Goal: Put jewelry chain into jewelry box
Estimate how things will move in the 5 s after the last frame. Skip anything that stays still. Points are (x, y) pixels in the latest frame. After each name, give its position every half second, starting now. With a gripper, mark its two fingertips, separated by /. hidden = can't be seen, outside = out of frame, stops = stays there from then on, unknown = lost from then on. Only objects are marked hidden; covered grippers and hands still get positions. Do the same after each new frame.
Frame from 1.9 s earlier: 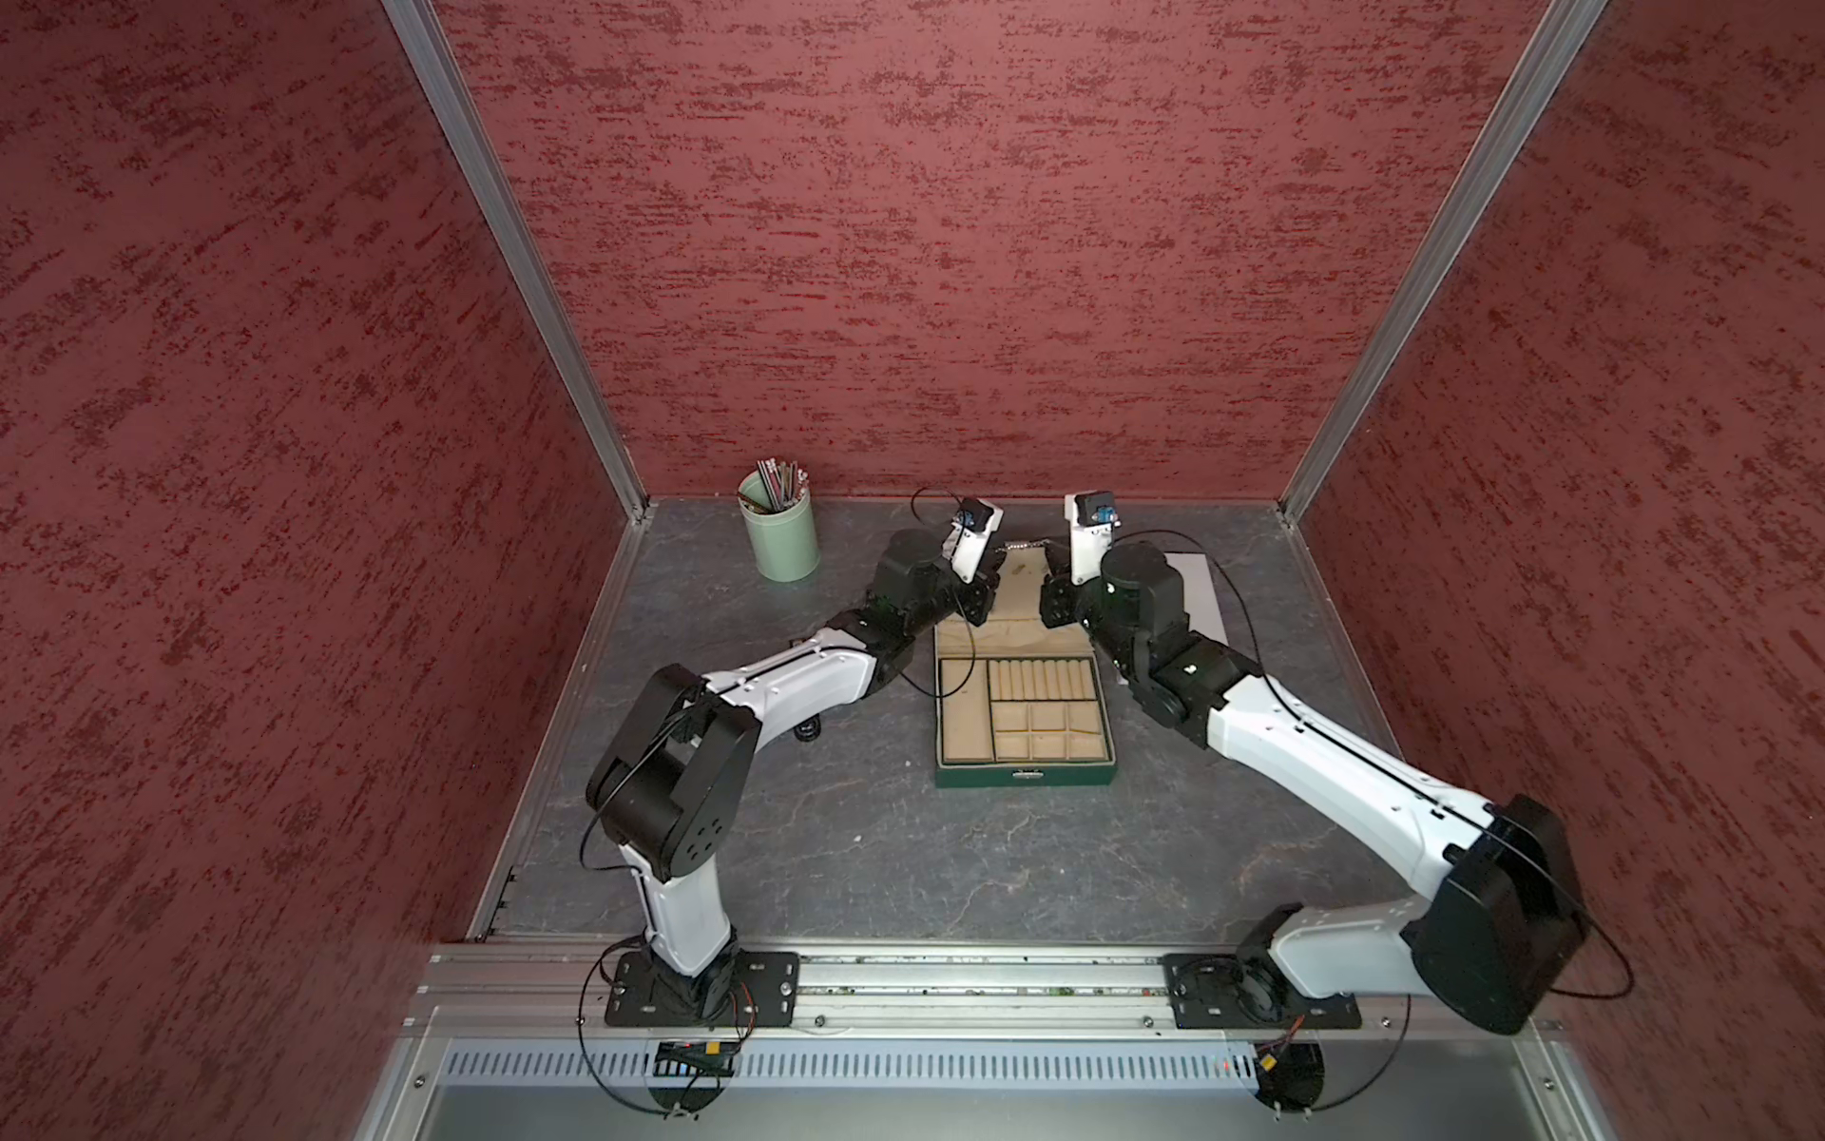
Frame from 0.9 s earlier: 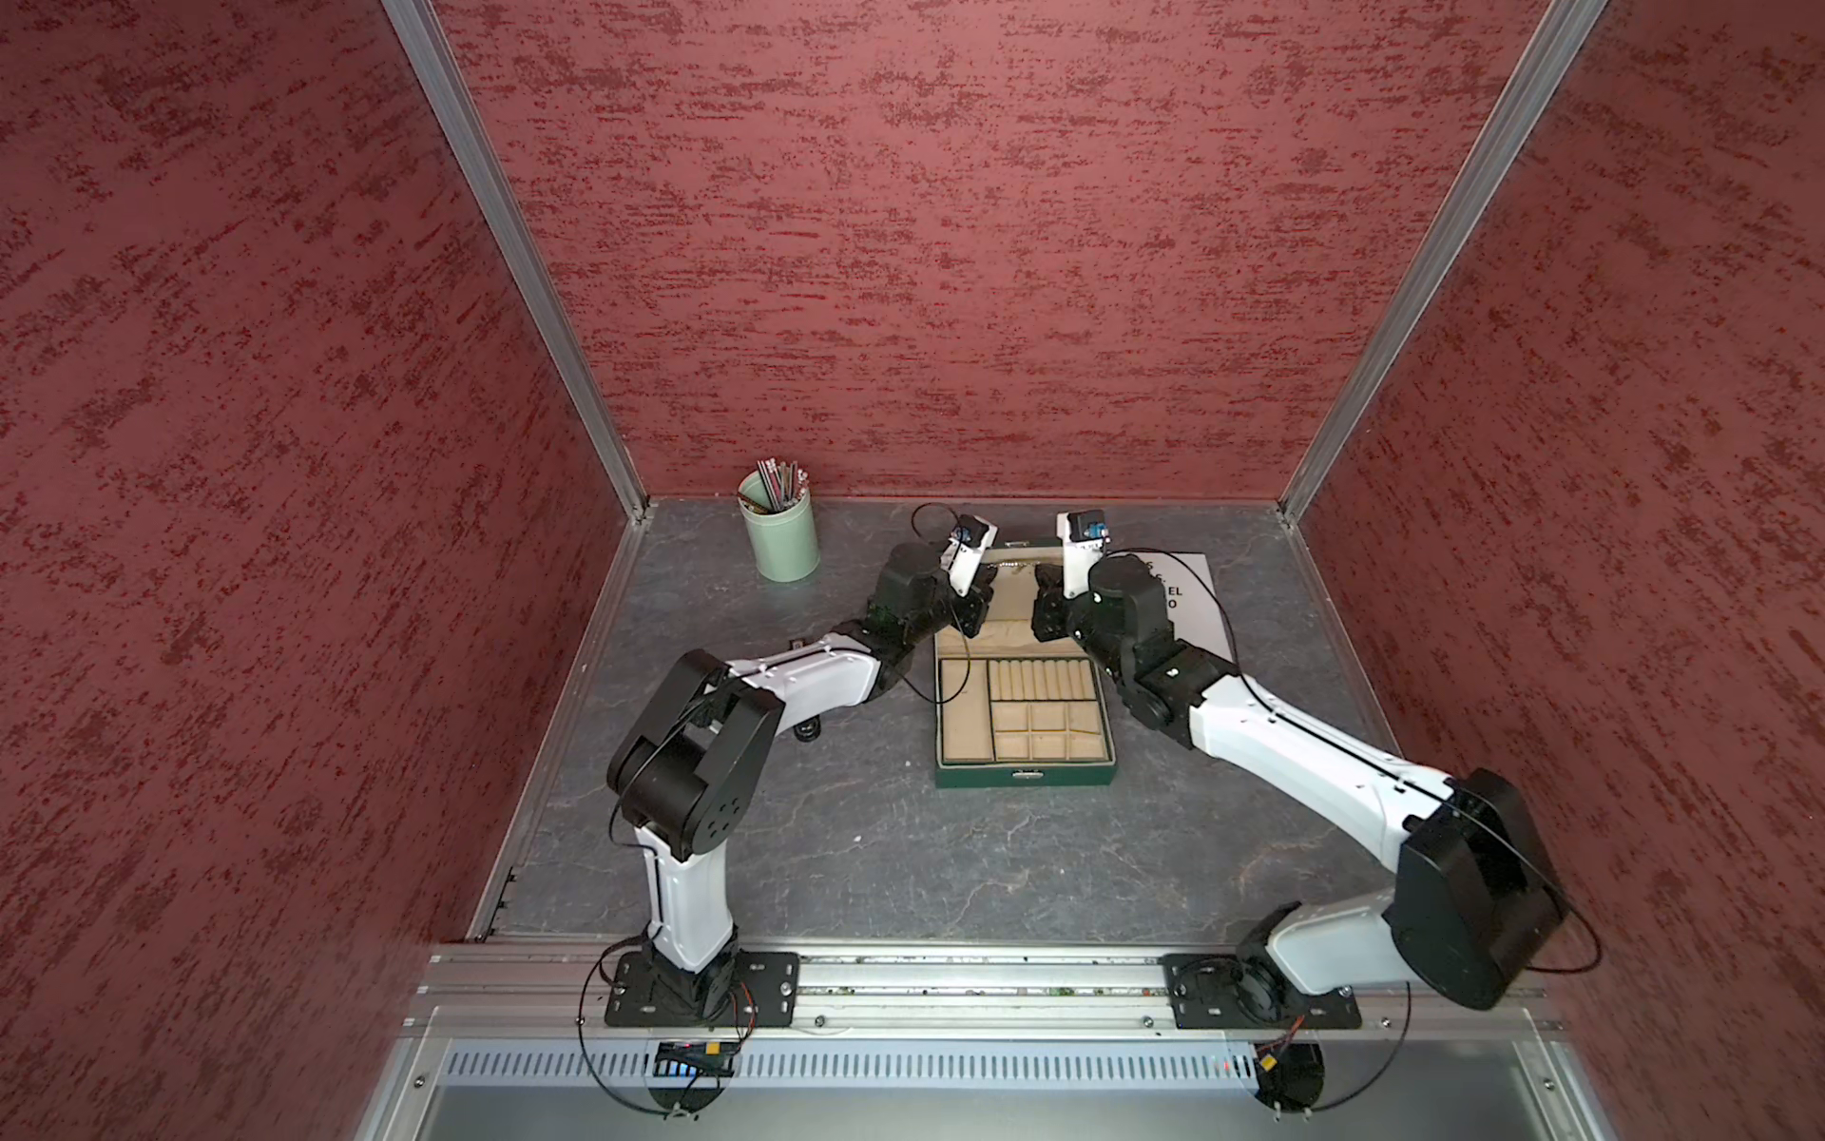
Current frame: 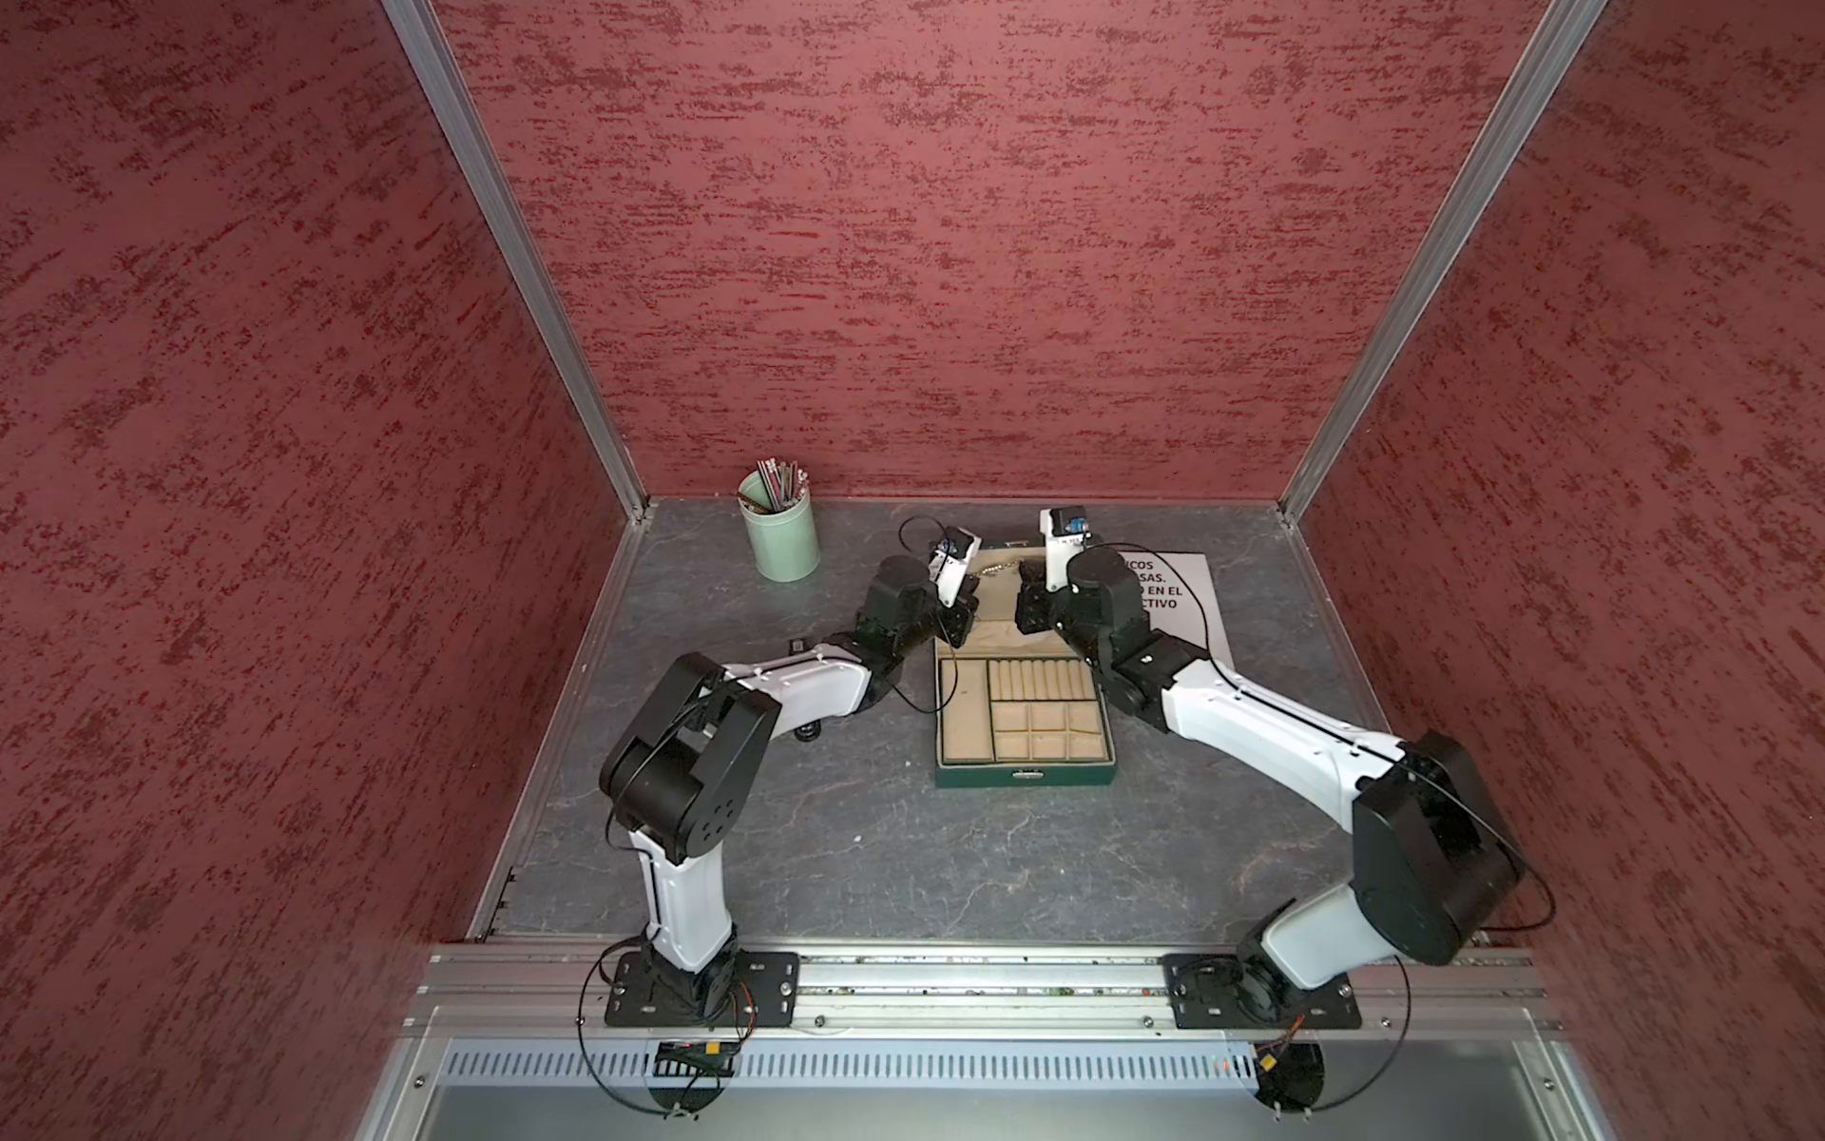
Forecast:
robot's left gripper: (973, 580)/(974, 581) (977, 577)/(978, 578) (977, 574)/(980, 576) (972, 575)/(986, 584) (967, 571)/(990, 587) (961, 574)/(988, 591) (963, 578)/(990, 595) (960, 578)/(988, 594) (957, 578)/(986, 594) (951, 561)/(987, 580) (900, 516)/(960, 512)
robot's right gripper: (1026, 564)/(1027, 564) (1037, 557)/(1038, 557) (1038, 560)/(1040, 560) (1039, 566)/(1041, 566) (1038, 584)/(1040, 584) (1035, 600)/(1036, 600) (1034, 619)/(1036, 619) (1027, 632)/(1029, 632) (1020, 636)/(1033, 638) (1023, 622)/(1049, 622) (1007, 576)/(1059, 542)

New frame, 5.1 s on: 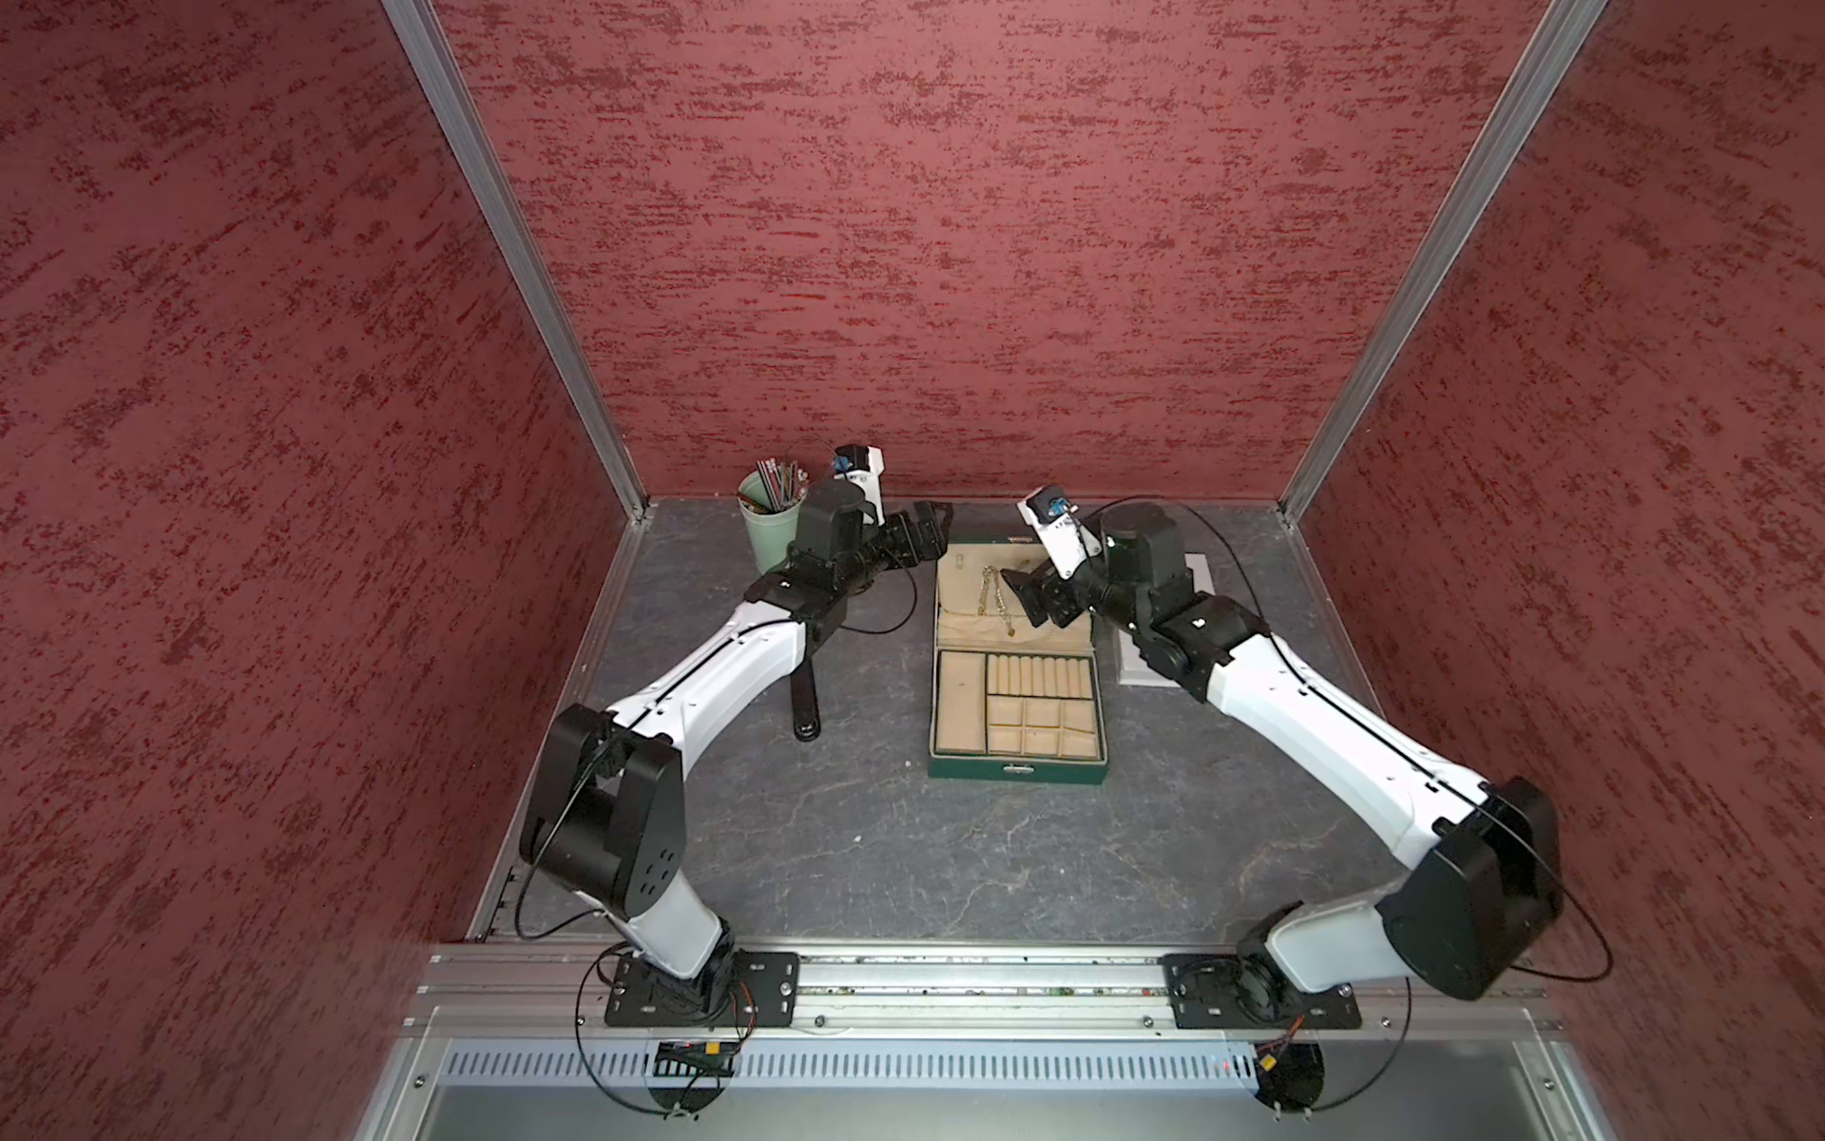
robot's left gripper: (893, 519)/(952, 510) (887, 550)/(937, 527) (894, 544)/(943, 520) (902, 552)/(950, 527) (904, 554)/(951, 530) (905, 555)/(952, 531) (905, 555)/(952, 531) (905, 555)/(952, 531) (905, 558)/(951, 534) (898, 558)/(946, 535) (864, 562)/(921, 541)
robot's right gripper: (1007, 572)/(1061, 530) (1015, 586)/(1043, 526) (1008, 588)/(1019, 525) (993, 589)/(997, 531) (994, 578)/(995, 533) (994, 564)/(996, 534) (995, 558)/(996, 535) (994, 554)/(995, 533) (992, 555)/(994, 528) (996, 534)/(1014, 479) (1045, 498)/(1117, 467)

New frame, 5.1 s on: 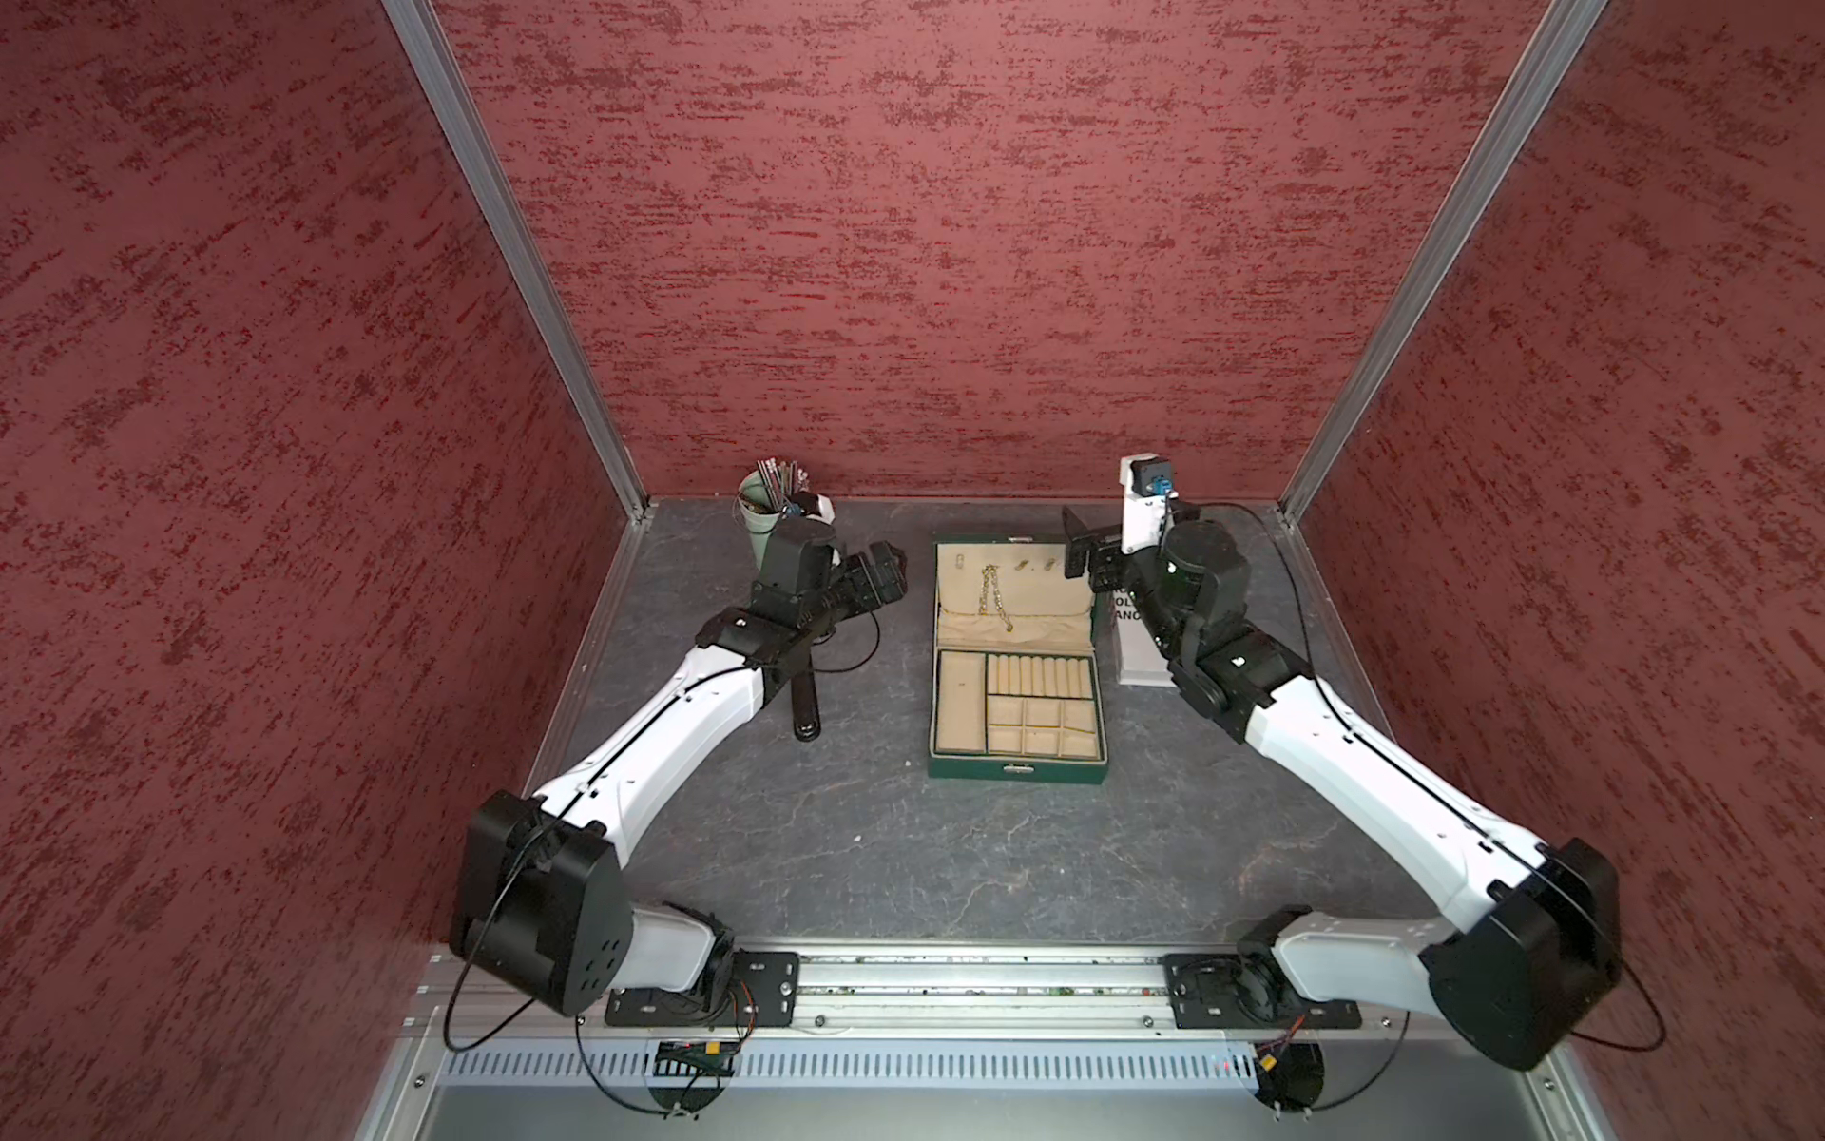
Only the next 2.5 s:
robot's left gripper: (842, 578)/(903, 557) (772, 630)/(845, 625) (729, 620)/(797, 620) (706, 623)/(774, 620) (706, 645)/(773, 638) (702, 644)/(769, 636)
robot's right gripper: (1069, 509)/(1148, 495) (1118, 594)/(1197, 595) (1175, 635)/(1254, 638) (1164, 640)/(1237, 643) (1182, 628)/(1252, 637) (1177, 631)/(1246, 640)

